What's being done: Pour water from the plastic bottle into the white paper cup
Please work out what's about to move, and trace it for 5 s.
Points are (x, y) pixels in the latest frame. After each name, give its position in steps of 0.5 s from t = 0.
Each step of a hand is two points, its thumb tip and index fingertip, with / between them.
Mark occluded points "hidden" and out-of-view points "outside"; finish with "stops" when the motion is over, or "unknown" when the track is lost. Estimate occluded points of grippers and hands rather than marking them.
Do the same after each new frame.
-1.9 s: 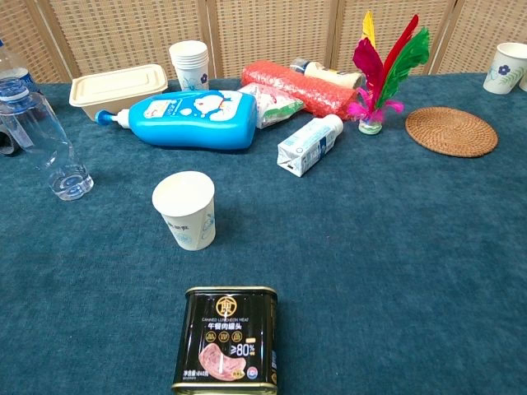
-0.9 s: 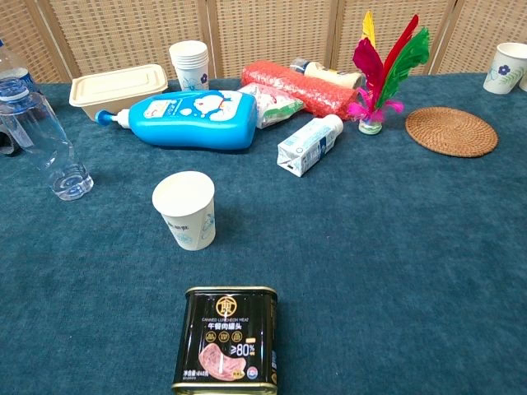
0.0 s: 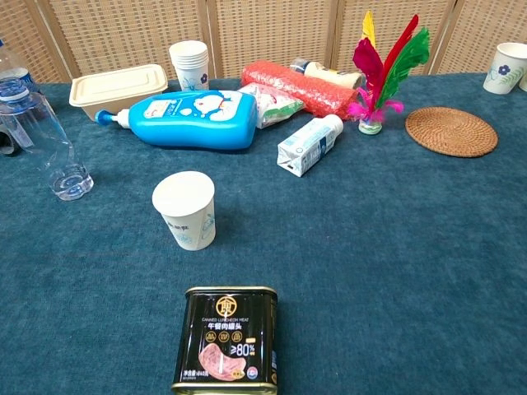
clear plastic bottle: (44, 140) (44, 140) (44, 140) (44, 140) (44, 140) (47, 140) (46, 133) (26, 109) (47, 108) (71, 98) (91, 93)
five-fingered robot hand: outside outside outside (12, 148)/(8, 117) (27, 143)/(30, 114) (41, 142)/(53, 115) (41, 138)/(57, 108) (17, 116)/(40, 89) (40, 116)/(65, 85) (64, 106)/(90, 74) (82, 101)/(107, 68)

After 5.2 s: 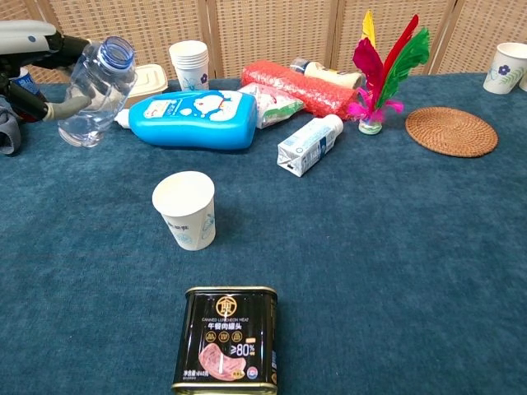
clear plastic bottle: (98, 93) (105, 104) (106, 103) (105, 109) (109, 111) (122, 117) (123, 121) (123, 119) (131, 117) (138, 117) (144, 117)
five-fingered robot hand: (89, 100)/(113, 66) (95, 111)/(123, 75) (94, 113)/(127, 77) (93, 122)/(133, 85) (97, 125)/(141, 90) (110, 128)/(157, 99) (109, 132)/(159, 110) (110, 129)/(163, 113) (117, 125)/(171, 114) (124, 124)/(177, 117) (129, 124)/(182, 122)

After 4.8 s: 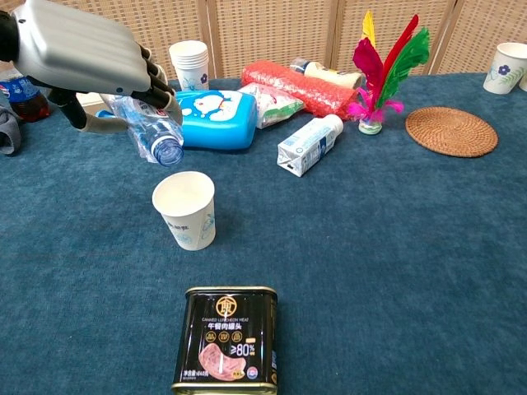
clear plastic bottle: (142, 118) (147, 117) (145, 117) (142, 126) (130, 126) (98, 102) (37, 85) (5, 112) (0, 147) (0, 170) (8, 168)
five-fingered robot hand: (128, 125)/(180, 122) (130, 122)/(184, 122) (128, 123)/(184, 122) (129, 134)/(181, 120) (120, 137)/(164, 105) (89, 112)/(119, 77) (22, 89)/(50, 55) outside outside (0, 165)/(0, 138) (0, 163)/(22, 134)

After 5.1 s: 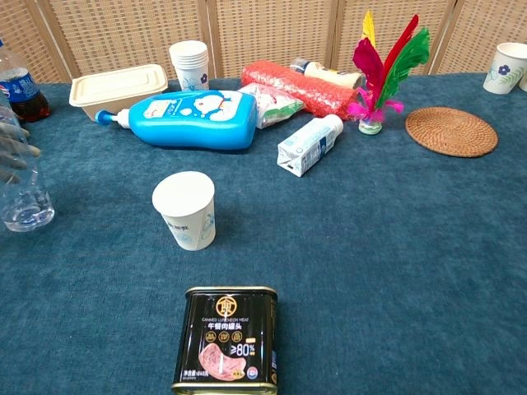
clear plastic bottle: (10, 167) (22, 171) (16, 183) (10, 189) (5, 191) (7, 194) (5, 199) (0, 207) (0, 213) stops
five-fingered robot hand: (0, 163)/(27, 133) (8, 172)/(44, 142) (2, 184)/(39, 152) (0, 189)/(26, 158) (0, 189)/(23, 157) (0, 190)/(25, 159) (0, 193)/(23, 160) (0, 196)/(16, 157) (0, 185)/(3, 142) outside outside

